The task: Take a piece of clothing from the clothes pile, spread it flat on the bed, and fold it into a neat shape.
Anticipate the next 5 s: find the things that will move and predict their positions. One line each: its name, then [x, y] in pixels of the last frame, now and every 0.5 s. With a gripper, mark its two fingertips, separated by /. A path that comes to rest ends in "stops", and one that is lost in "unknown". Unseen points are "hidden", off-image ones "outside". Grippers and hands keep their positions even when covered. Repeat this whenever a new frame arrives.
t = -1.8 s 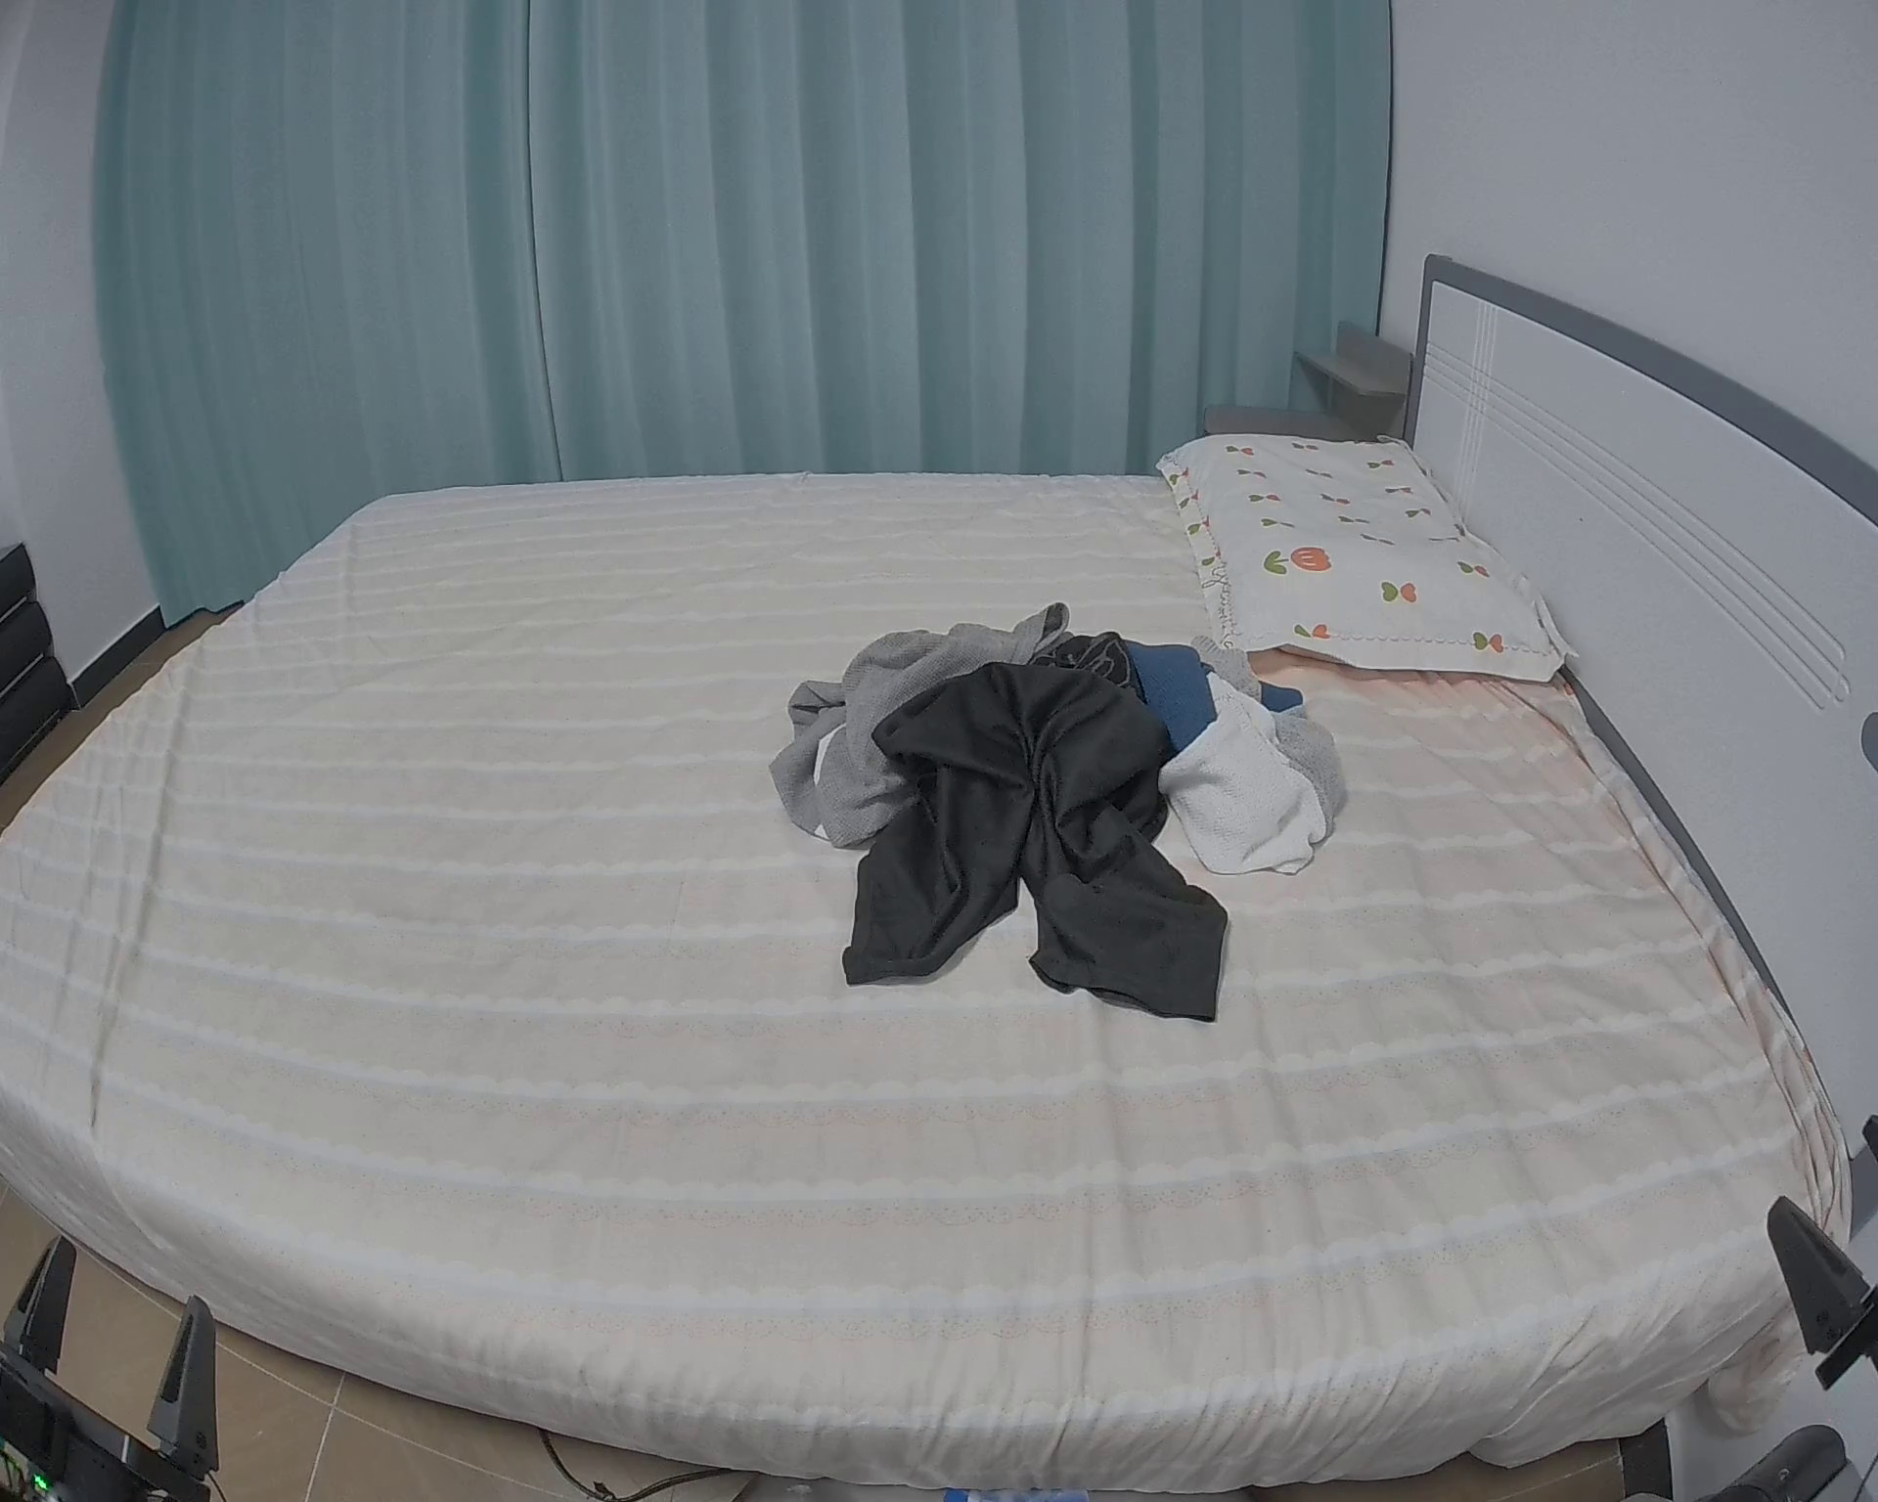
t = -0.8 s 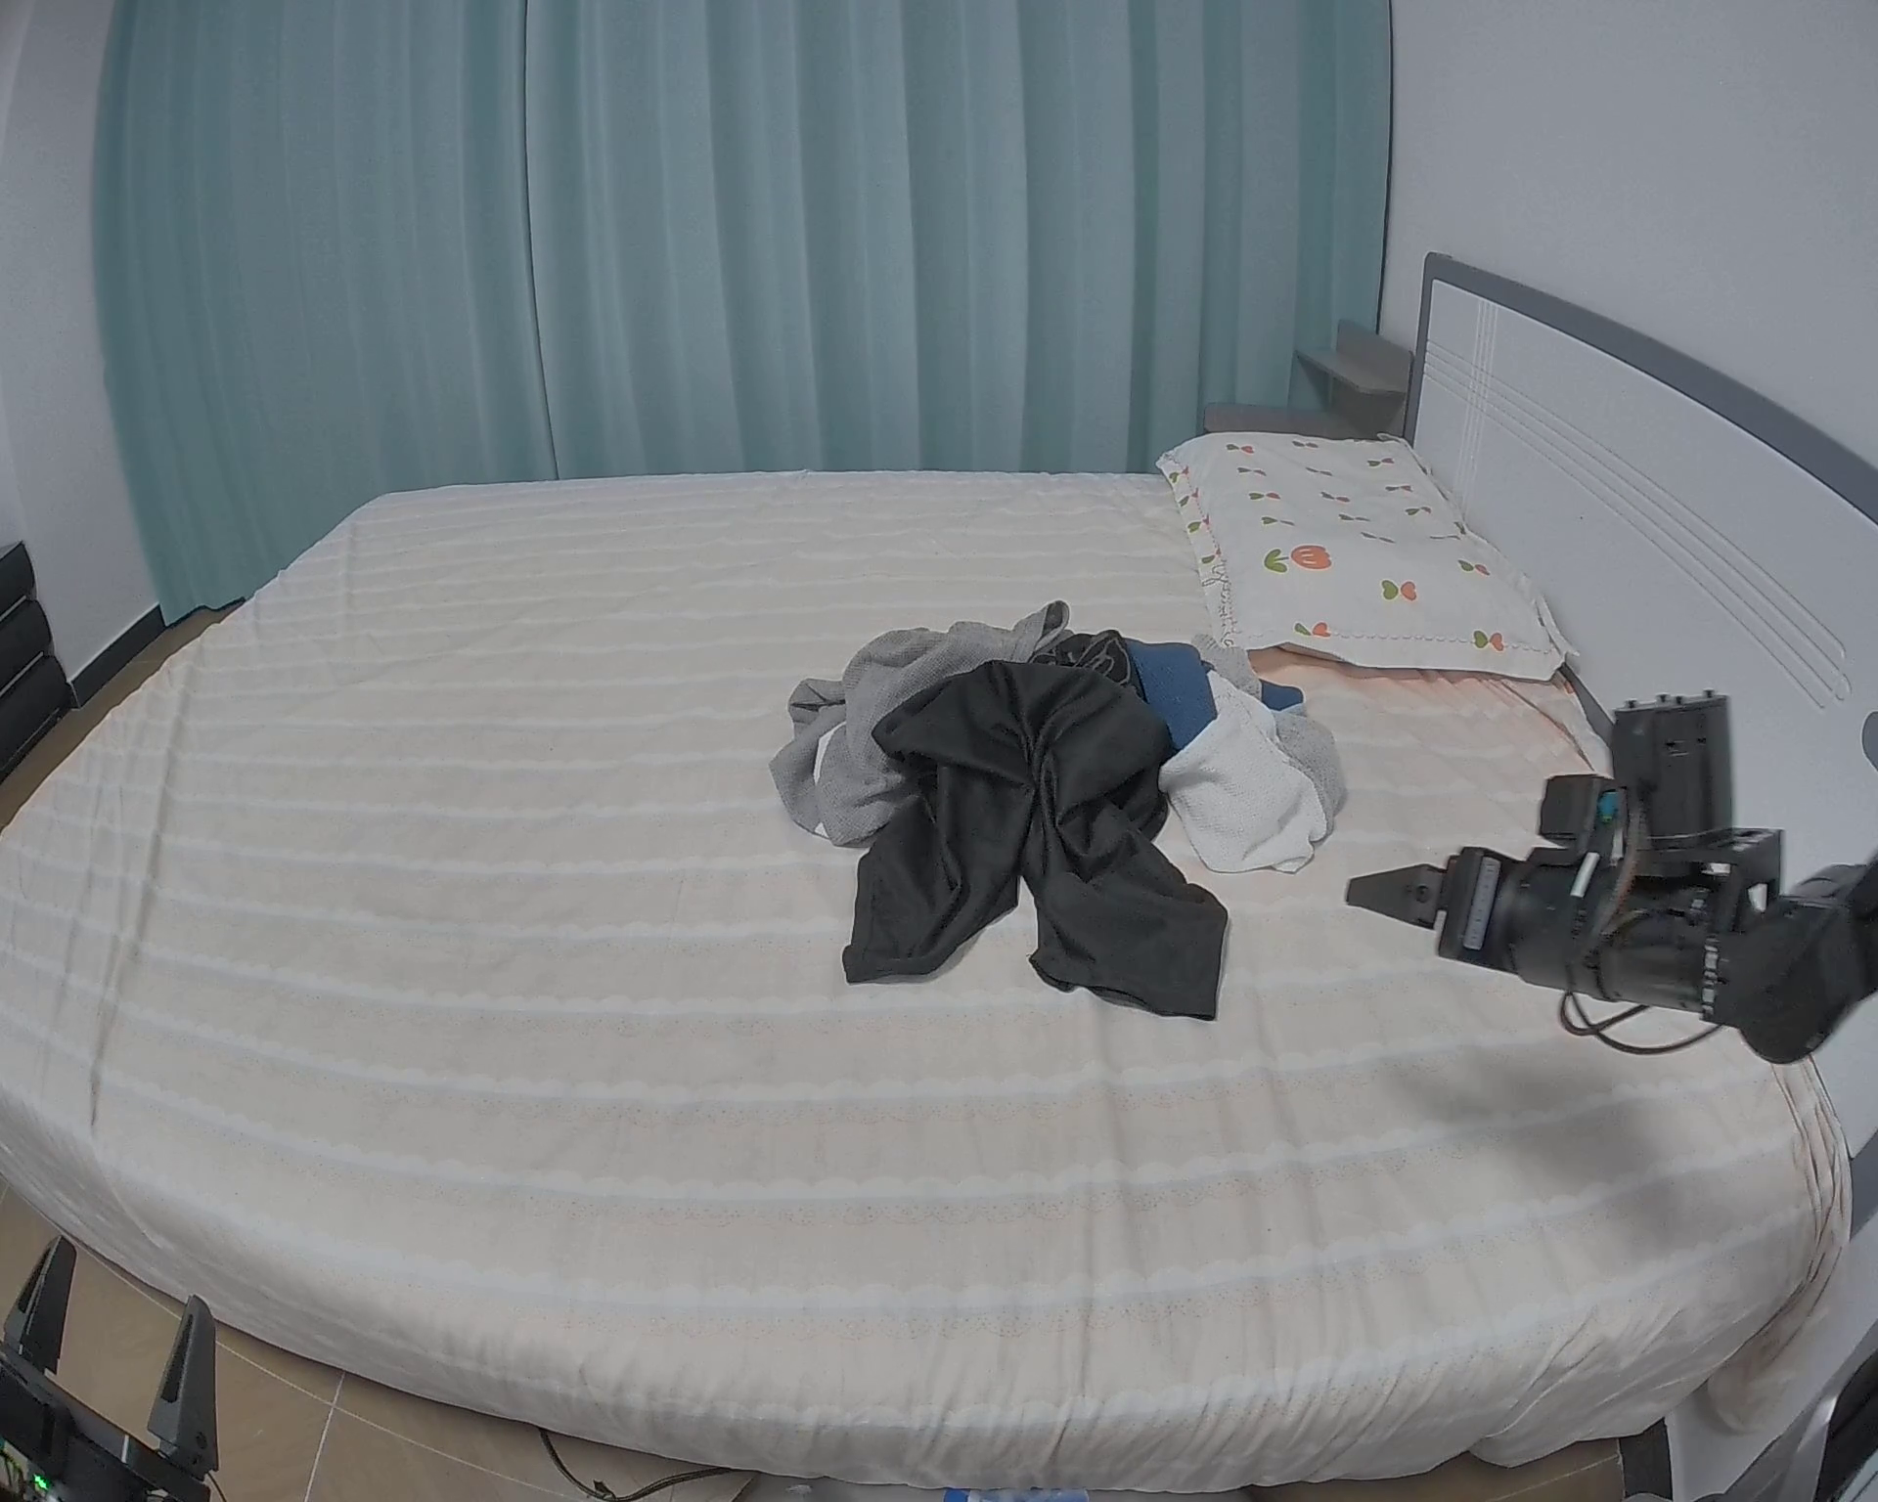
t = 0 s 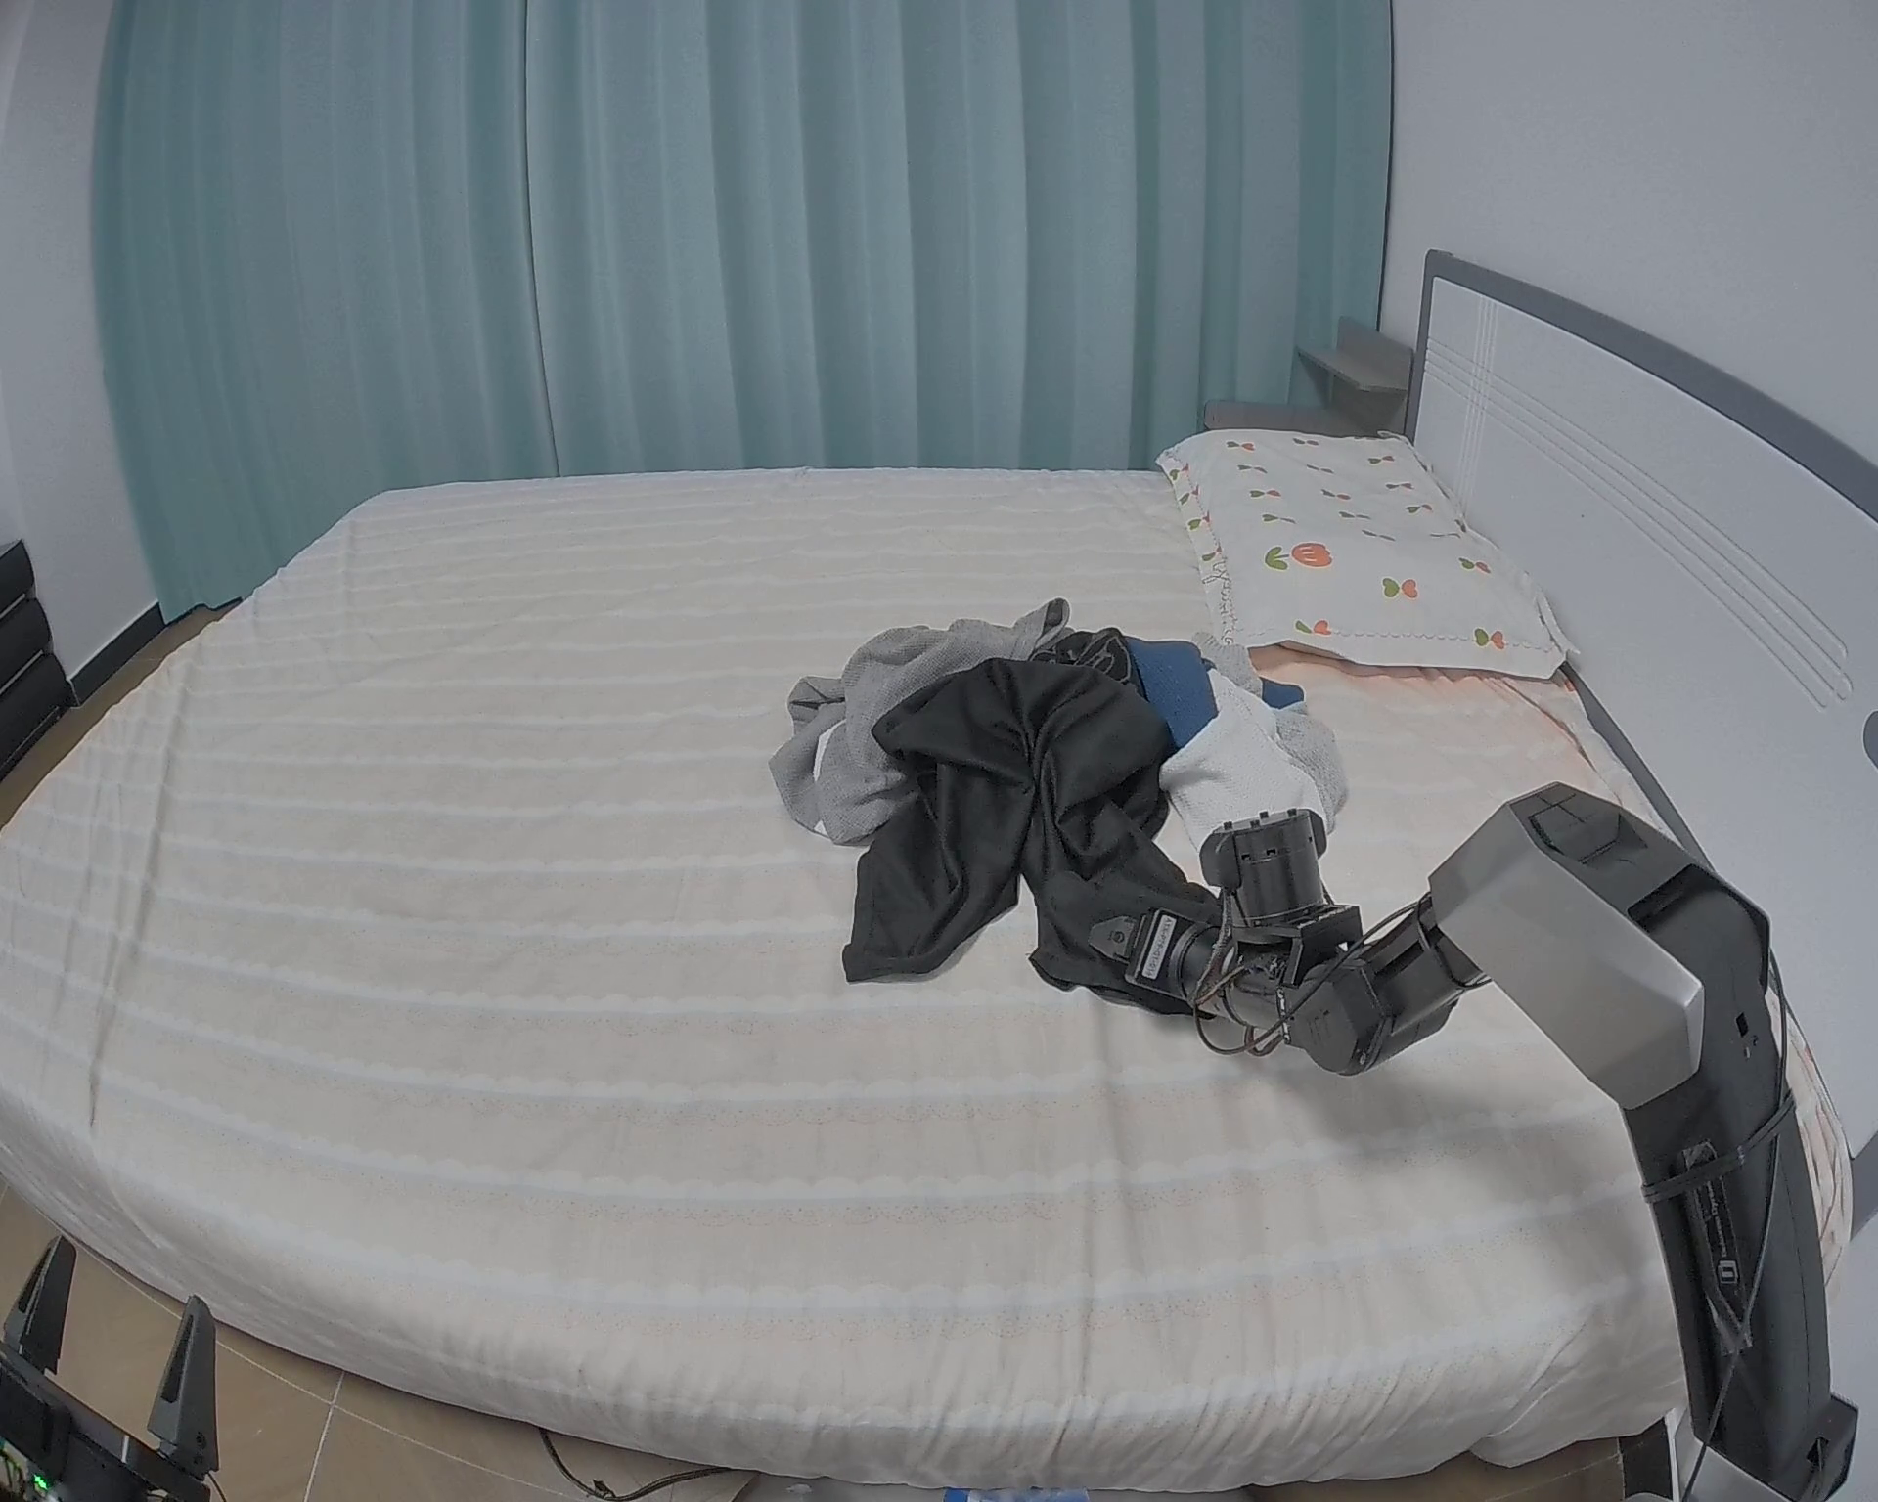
black T-shirt: [1033, 821] [1031, 821] [1036, 836] [1055, 852] [1099, 842] [1154, 814] [1166, 799] [1164, 797] [1169, 787] stops
robot's left gripper: [75, 1246]/[203, 1306] [74, 1246]/[202, 1305] [74, 1246]/[202, 1305] [76, 1246]/[204, 1307] [83, 1243]/[219, 1319] [35, 1158]/[145, 1212] [197, 1119]/[330, 1170] [387, 1101]/[534, 1143] [621, 1036]/[772, 1053] [750, 996]/[887, 1001] [792, 987]/[920, 987]
robot's right gripper: [1101, 931]/[1205, 969] [1149, 953]/[1155, 956] [1195, 966]/[1200, 971] [1247, 889]/[1253, 895] [1314, 696]/[1319, 703] [1352, 596]/[1356, 603] [1339, 515]/[1342, 522] [1298, 505]/[1302, 512] [1302, 482]/[1306, 489] [1319, 443]/[1324, 450] [1334, 446]/[1339, 454]

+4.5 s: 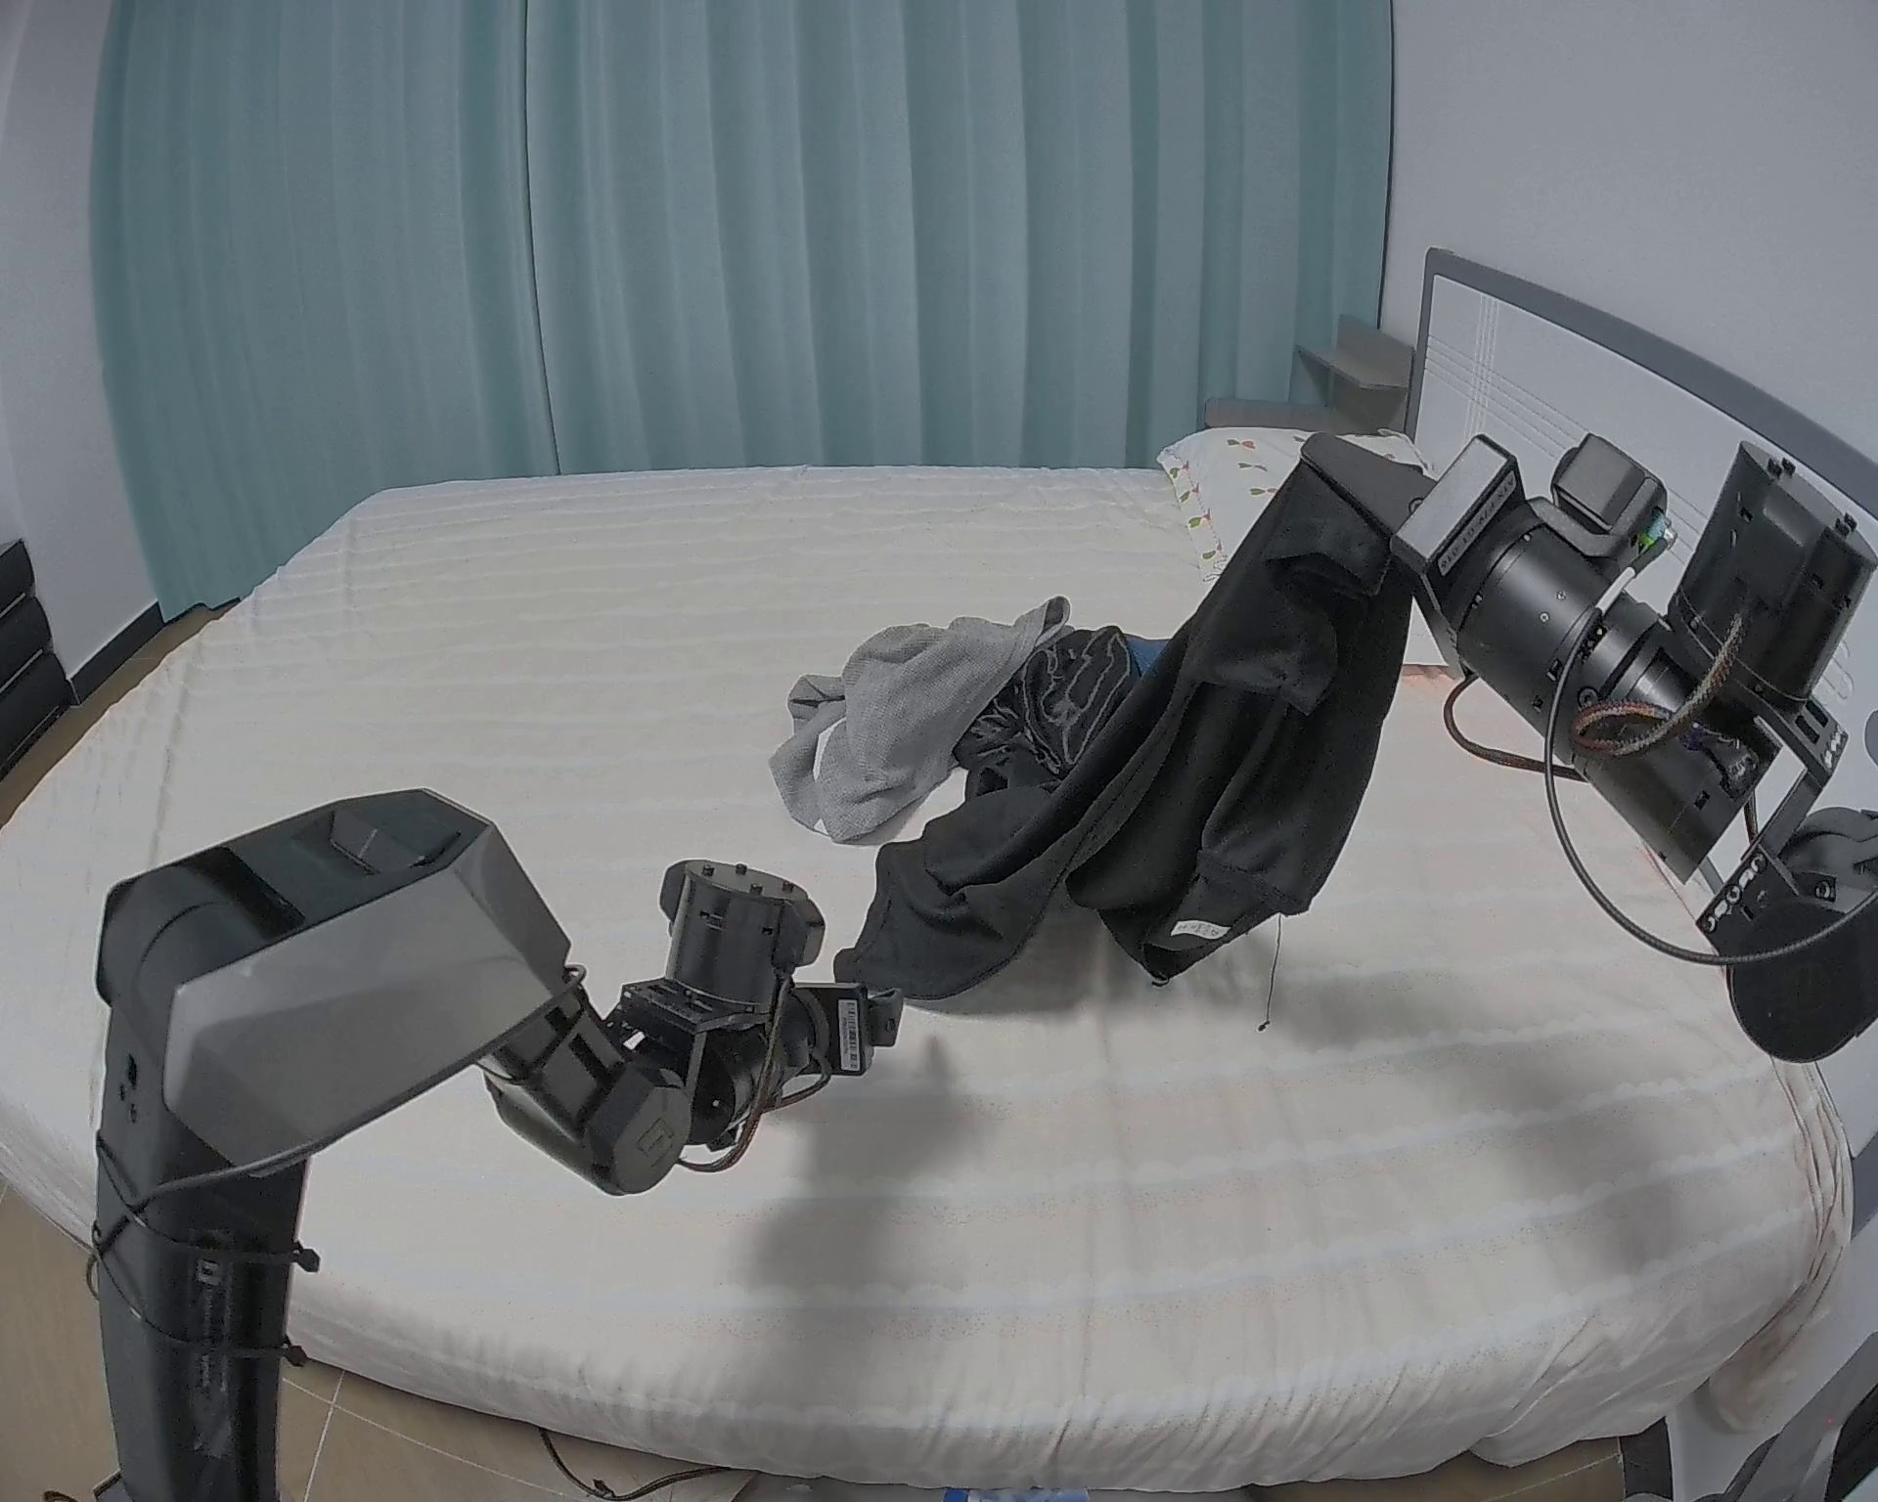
black T-shirt: [1174, 777] [1176, 784] [1179, 790] [1184, 783] [1192, 769] [1180, 798] [1138, 892] [1112, 936] [1077, 945] [1054, 963] [1038, 978]
robot's left gripper: [750, 996]/[887, 1001] [792, 987]/[920, 987] [853, 959]/[870, 958] [833, 924]/[840, 922] [718, 809]/[725, 805] [600, 575]/[607, 568] [599, 723]/[607, 716] [626, 835]/[634, 828] [607, 862]/[614, 855] [573, 861]/[579, 855] [552, 855]/[559, 848]
robot's right gripper: [1319, 443]/[1324, 450] [1334, 446]/[1339, 454] [1337, 458]/[1342, 465] [1340, 506]/[1344, 512] [1395, 456]/[1399, 463] [1438, 302]/[1441, 310] [1390, 540]/[1395, 546] [1350, 626]/[1354, 632] [1340, 663]/[1345, 669] [1309, 713]/[1314, 719] [1284, 774]/[1289, 779]

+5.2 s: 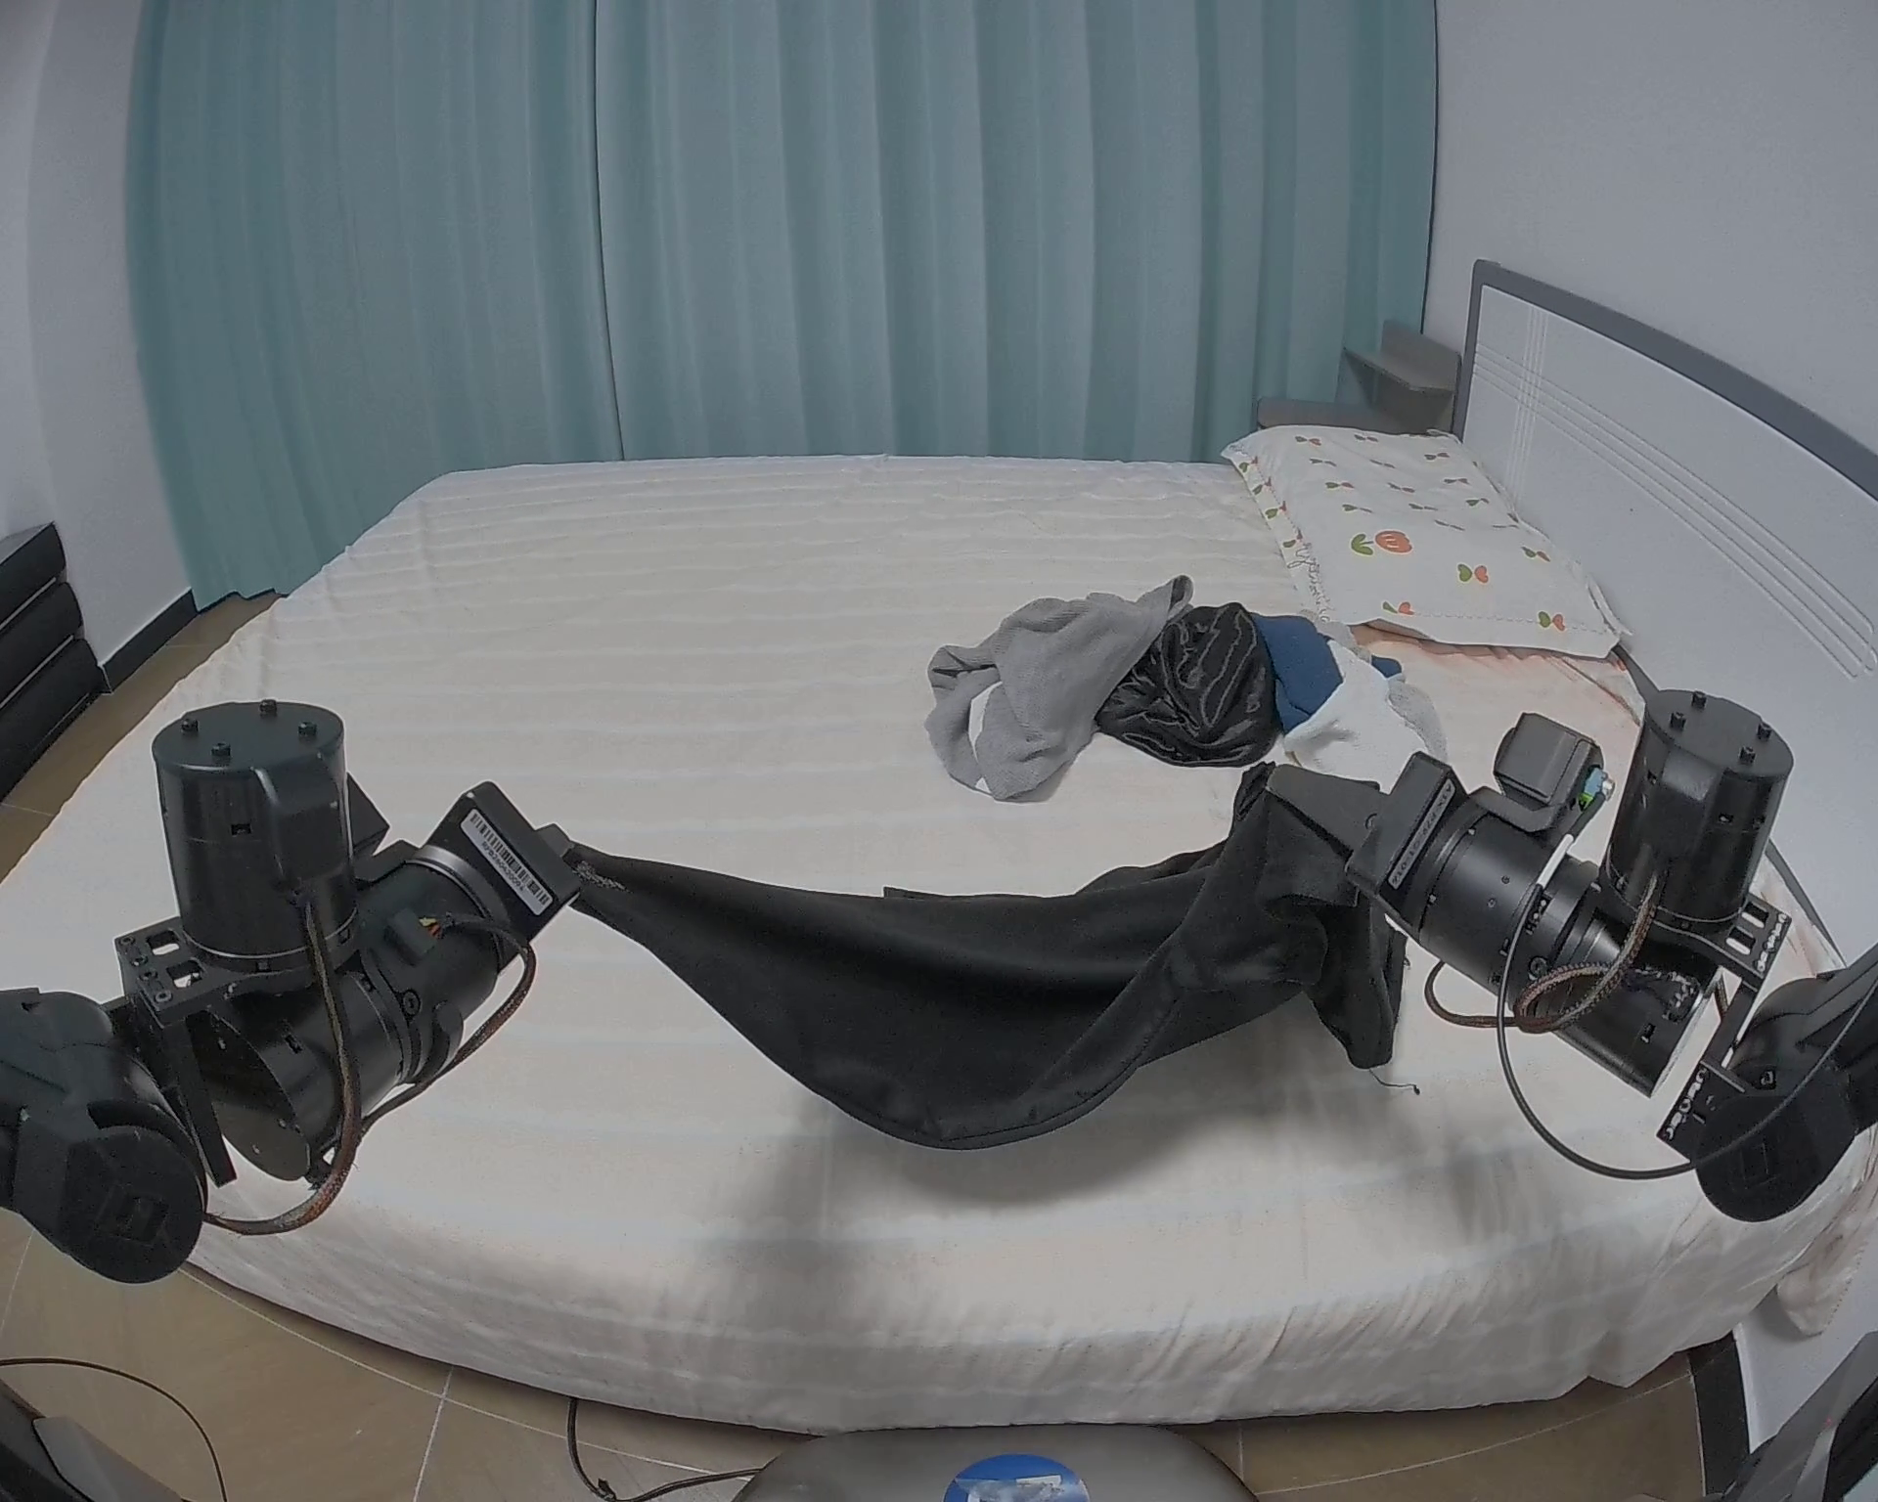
black T-shirt: [1042, 980] [1058, 986] [1069, 991] [1075, 996] [1079, 1005] [1080, 1026] [1095, 1039] [1126, 1030] [1121, 924] [1087, 872] [1063, 915]
robot's left gripper: [552, 854]/[558, 847] [553, 856]/[560, 849] [553, 866]/[559, 860] [552, 868]/[558, 861] [539, 862]/[546, 856] [550, 885]/[557, 878] [557, 976]/[564, 971] [502, 957]/[509, 950] [405, 713]/[412, 703] [519, 561]/[526, 552] [629, 617]/[636, 611]
robot's right gripper: [1283, 774]/[1288, 779] [1293, 769]/[1298, 774] [1296, 763]/[1301, 769] [1307, 736]/[1311, 741] [1316, 742]/[1320, 747] [1360, 777]/[1364, 783] [1416, 826]/[1420, 831] [1567, 727]/[1569, 734] [1731, 380]/[1731, 390] [1578, 307]/[1581, 316] [1441, 420]/[1445, 427]

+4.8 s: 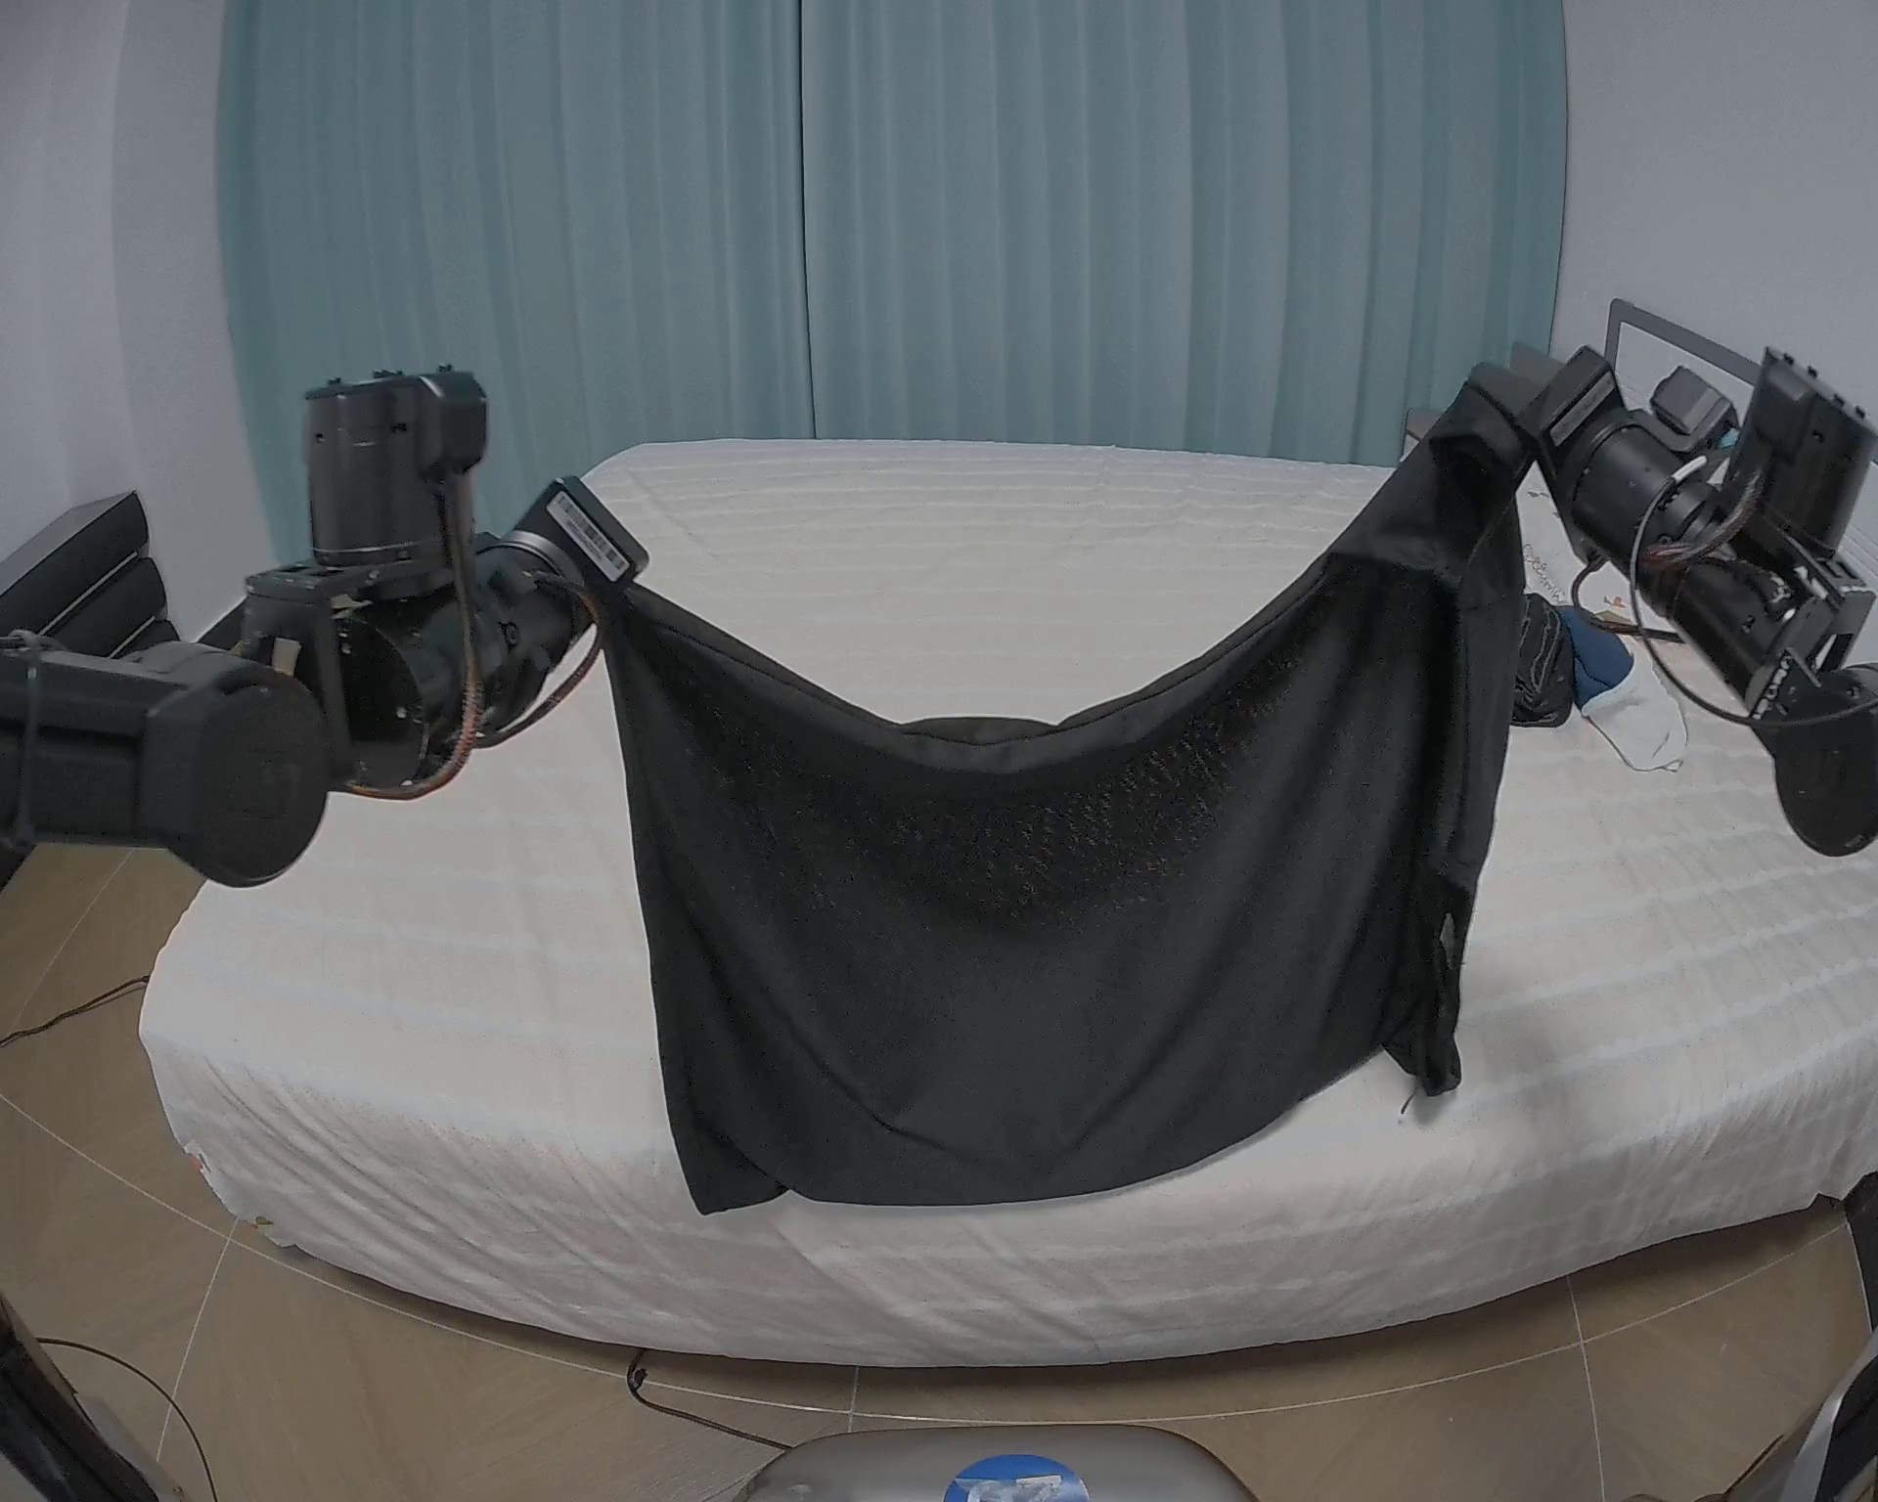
black T-shirt: [1068, 895] [1056, 945] [1065, 994] [1061, 1057] [1061, 1084] stops
robot's left gripper: [598, 583]/[605, 575] [650, 614]/[656, 608] [695, 621]/[701, 615] [742, 746]/[748, 742] [680, 900]/[772, 825] [636, 907]/[717, 814] [598, 955]/[680, 845] [569, 1003]/[632, 874] [595, 1040]/[647, 907] stops
robot's right gripper: [1479, 376]/[1483, 383] [1418, 450]/[1422, 457] [1384, 502]/[1389, 507] [1334, 666]/[1339, 670] [1298, 773]/[1374, 835] [1366, 754]/[1434, 825] [1411, 645]/[1467, 734] [1354, 755]/[1441, 818] [1254, 895]/[1357, 939] [1246, 927]/[1334, 961] [1309, 931]/[1314, 934]

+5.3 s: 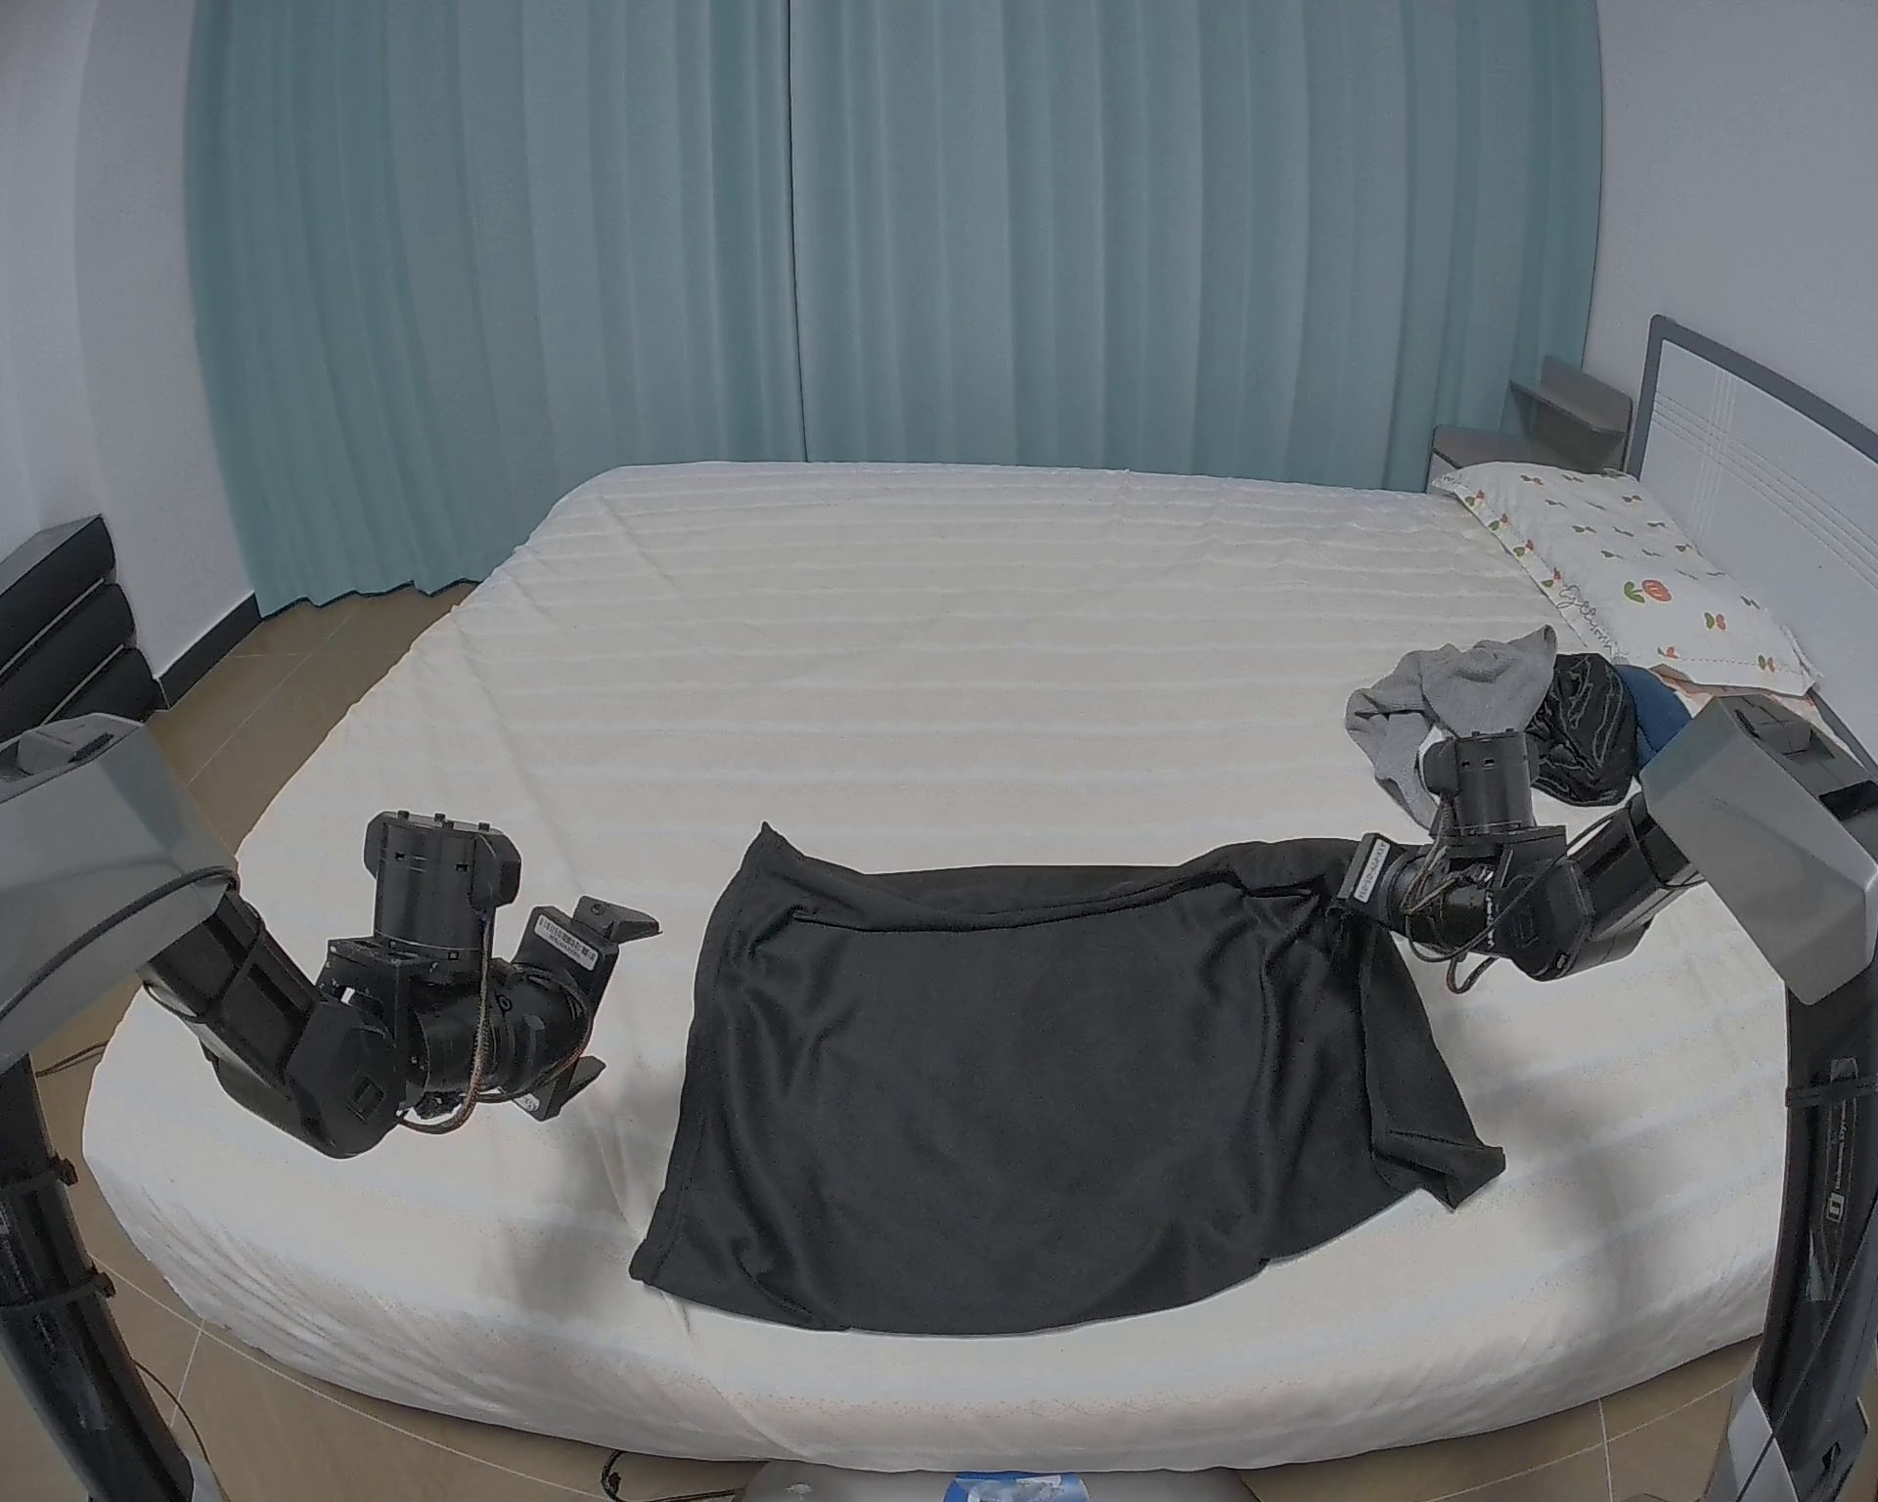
black T-shirt: [1065, 1082] [1065, 1074] [1065, 1071] [1064, 1052] [1060, 1007] [1059, 997] stops
robot's left gripper: [599, 1064]/[652, 934] [602, 1078]/[656, 949] [599, 1089]/[655, 961] [609, 1105]/[667, 979] [631, 1165]/[707, 1052] [636, 1175]/[714, 1064] [634, 1178]/[711, 1068] [636, 1183]/[715, 1074] [638, 1191]/[719, 1085] [649, 1175]/[740, 1078] [692, 1116]/[702, 1106]
robot's right gripper: [1363, 890]/[1368, 892] [1450, 843]/[1455, 846] [1444, 834]/[1517, 894] [1454, 905]/[1528, 968] [1445, 985]/[1524, 1043] [1369, 970]/[1470, 1006] [1346, 1002]/[1444, 1016] [1466, 997]/[1473, 999] [1480, 995]/[1544, 1042] [1488, 972]/[1556, 1044] [1470, 996]/[1538, 1065]

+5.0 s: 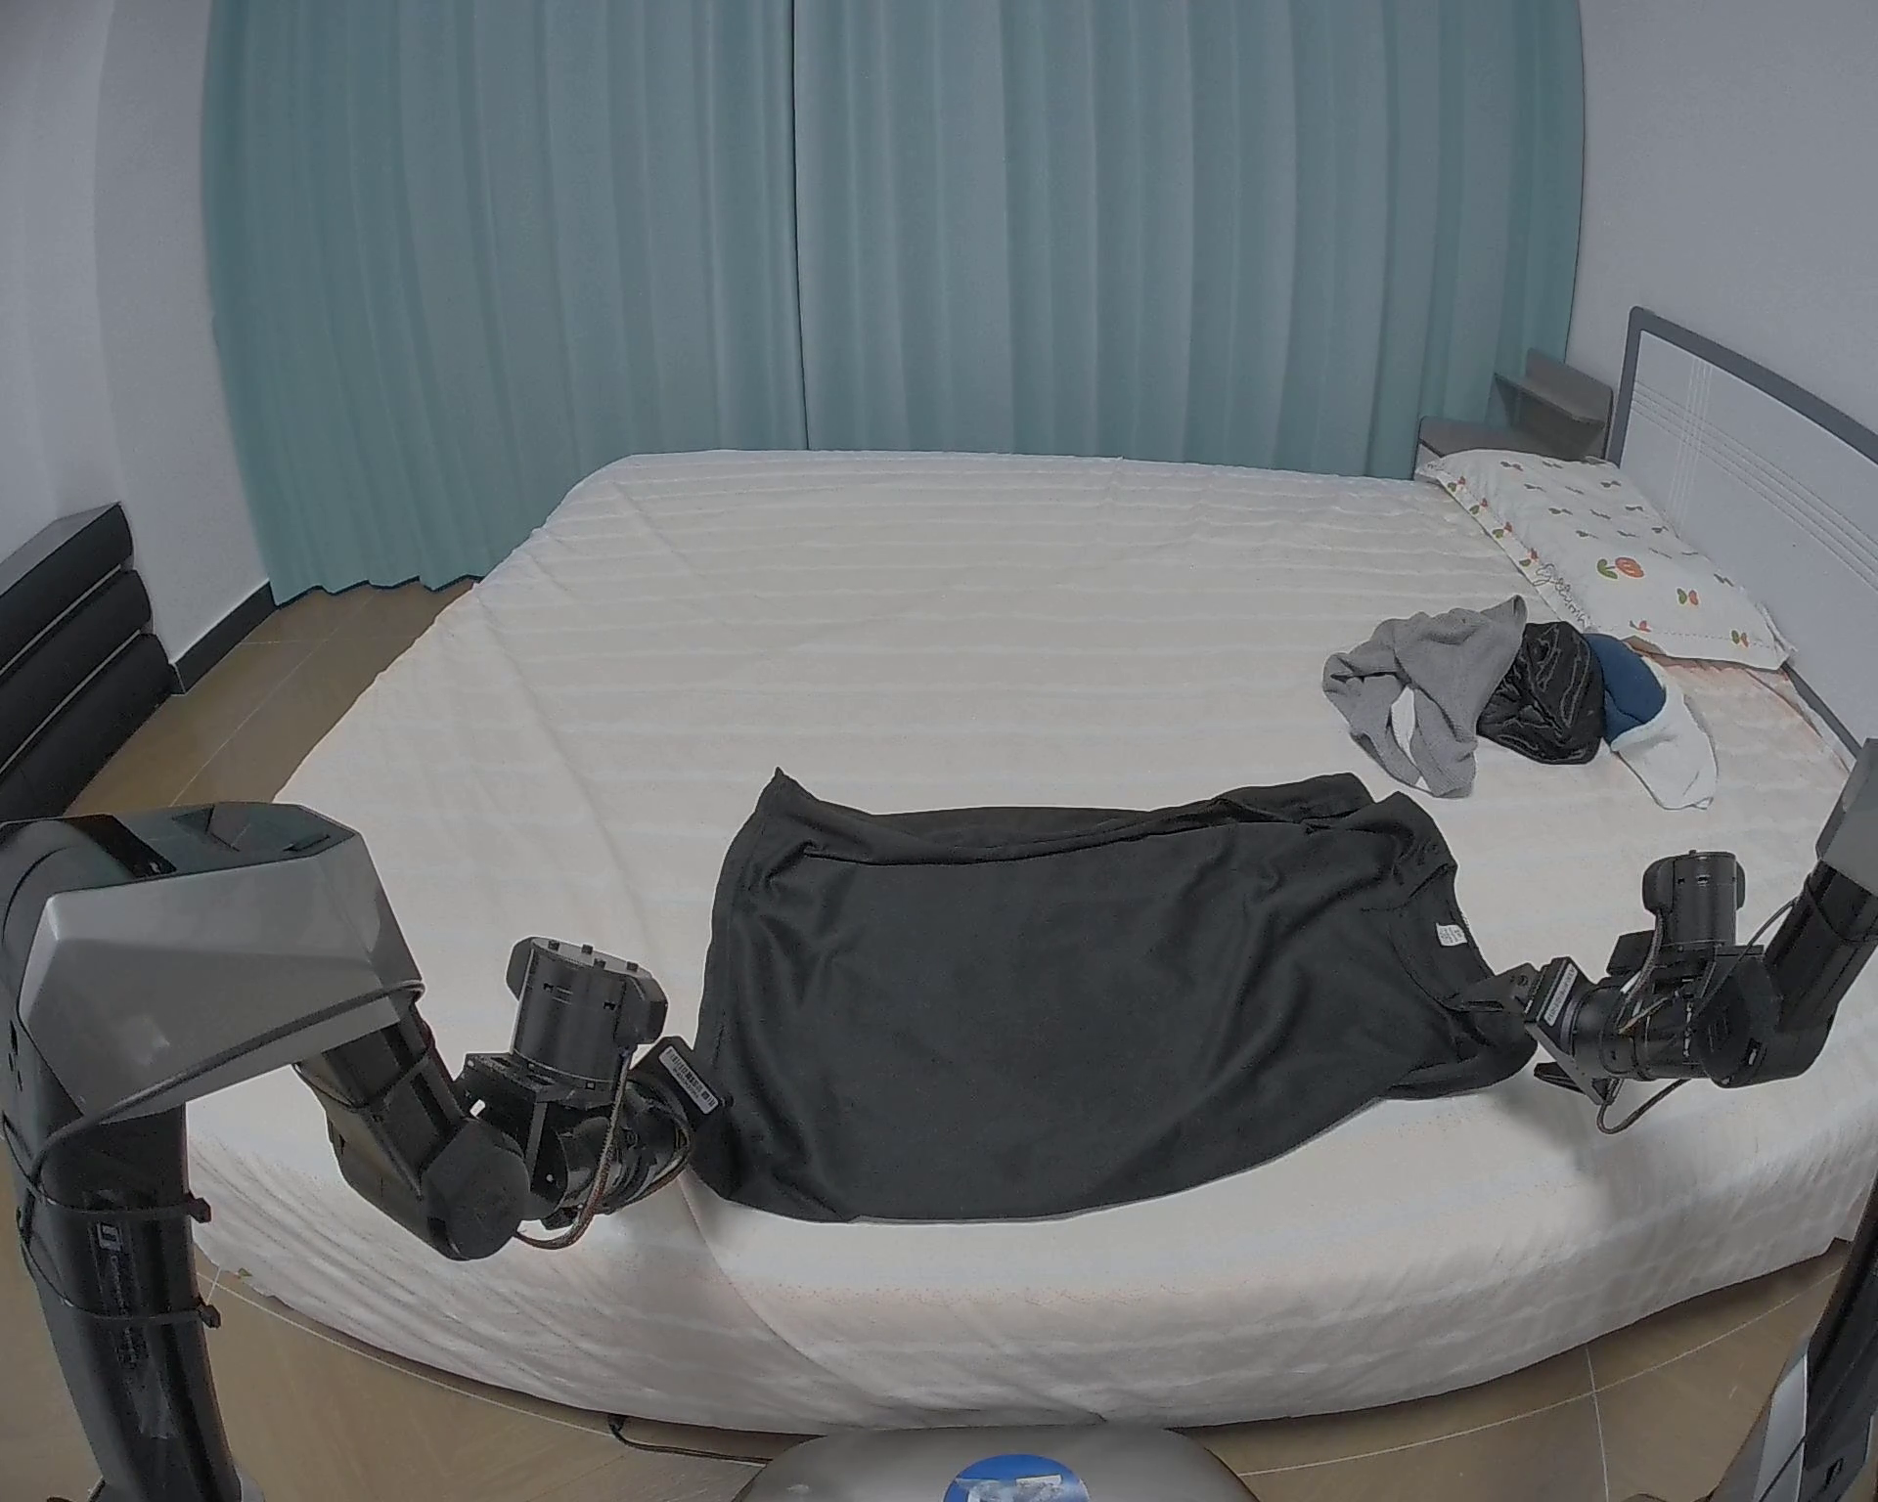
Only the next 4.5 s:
black T-shirt: [1074, 997] [1071, 983] [1073, 939] [1073, 914] [1069, 917] [1068, 921] [1068, 921] [1073, 946] [1081, 991] [1088, 1033]
robot's left gripper: [692, 1116]/[702, 1106] [660, 1040]/[665, 1034] [621, 946]/[624, 939] [617, 960]/[619, 954] [620, 981]/[623, 975] [616, 999]/[619, 993] [616, 999]/[619, 993] [612, 1021]/[616, 1015] [601, 1103]/[606, 1099] [599, 1195]/[606, 1192]
robot's right gripper: [1470, 996]/[1538, 1065] [1468, 989]/[1473, 994] [1459, 859]/[1464, 864] [1384, 800]/[1432, 863] [1408, 854]/[1463, 935] [1354, 928]/[1417, 1003] [1364, 962]/[1378, 977] [1433, 1014]/[1436, 1018] [1520, 1081]/[1523, 1085] [1555, 1165]/[1559, 1168]

